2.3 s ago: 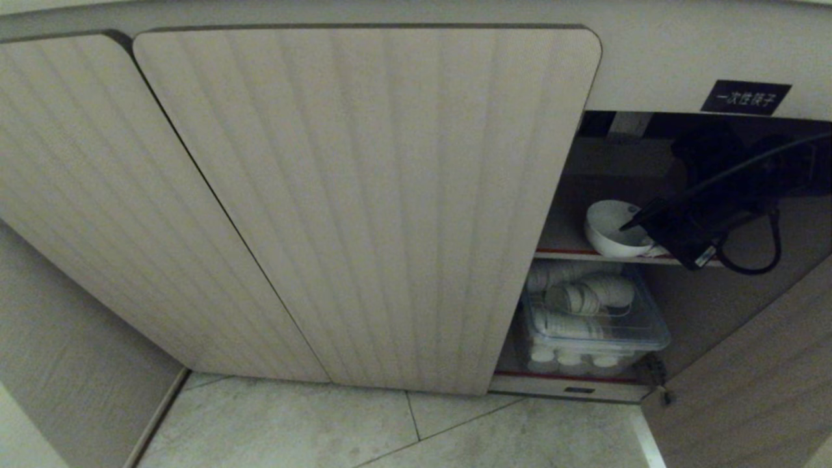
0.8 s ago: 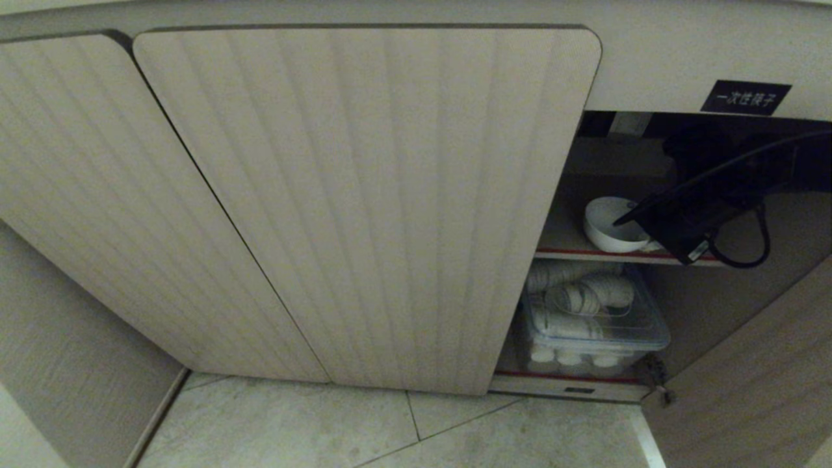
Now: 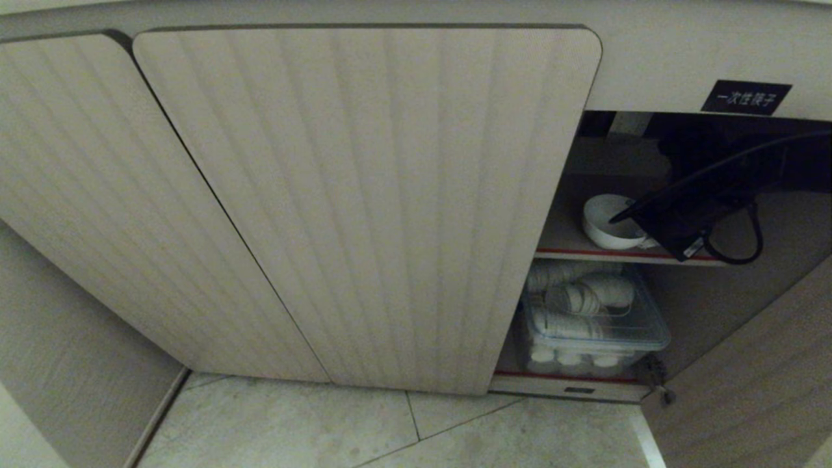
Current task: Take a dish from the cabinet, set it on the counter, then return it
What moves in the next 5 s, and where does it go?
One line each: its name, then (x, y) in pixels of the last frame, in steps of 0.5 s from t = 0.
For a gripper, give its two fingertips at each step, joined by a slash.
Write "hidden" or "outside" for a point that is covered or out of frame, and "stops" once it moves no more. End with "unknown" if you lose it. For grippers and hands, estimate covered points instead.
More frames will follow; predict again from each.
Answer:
robot's right gripper: (636, 239)/(641, 243) (633, 236)/(637, 239) (632, 237)/(636, 241) (632, 237)/(636, 241) (631, 238)/(636, 242) (621, 230)/(647, 252) (616, 224)/(654, 256) (616, 218)/(660, 253) (619, 215)/(669, 248) (621, 214)/(675, 245) (620, 211)/(676, 241)

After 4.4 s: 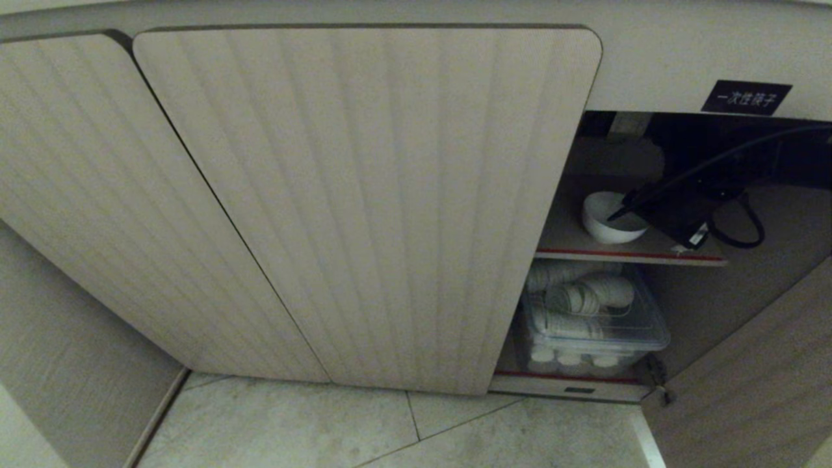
robot's right gripper: (622, 213)/(674, 246) (620, 212)/(675, 242) (626, 208)/(684, 236) (623, 205)/(681, 232) (622, 207)/(681, 235) (620, 204)/(678, 229) (617, 206)/(675, 228) (613, 194)/(671, 213) (620, 199)/(660, 209) (640, 203)/(642, 203) (641, 202)/(643, 202)

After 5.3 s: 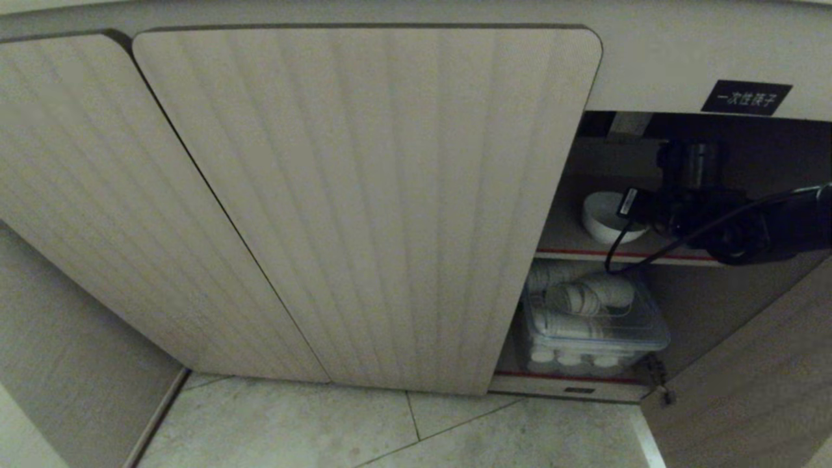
robot's right gripper: (643, 204)/(645, 205) (648, 206)/(650, 207) (654, 213)/(657, 214) (660, 218)/(663, 218) (663, 223)/(666, 223) (676, 229)/(679, 229) (688, 243)/(691, 243) (701, 262)/(704, 262) (715, 302)/(718, 302) (723, 332)/(726, 332) (751, 399)/(755, 399)

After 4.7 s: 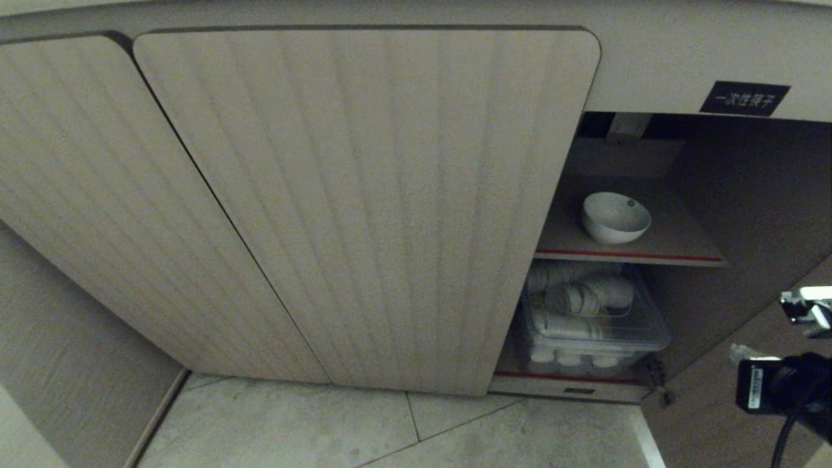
white ceramic bowl: (616, 218) (616, 218) (616, 218) (616, 218) (616, 218) (616, 218) (616, 218) (616, 218) (616, 218) (597, 190) (581, 168)
robot's right gripper: (735, 354)/(738, 354) (768, 413)/(771, 413) (803, 456)/(806, 455) outside outside outside stops

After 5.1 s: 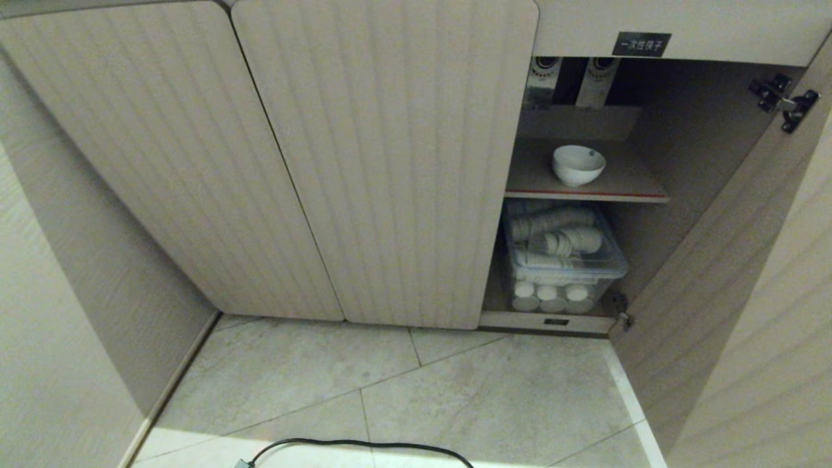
white ceramic bowl: (578, 165) (578, 165) (578, 165) (578, 165) (578, 165) (578, 165) (578, 165) (575, 165) (559, 165) (535, 165) (514, 164)

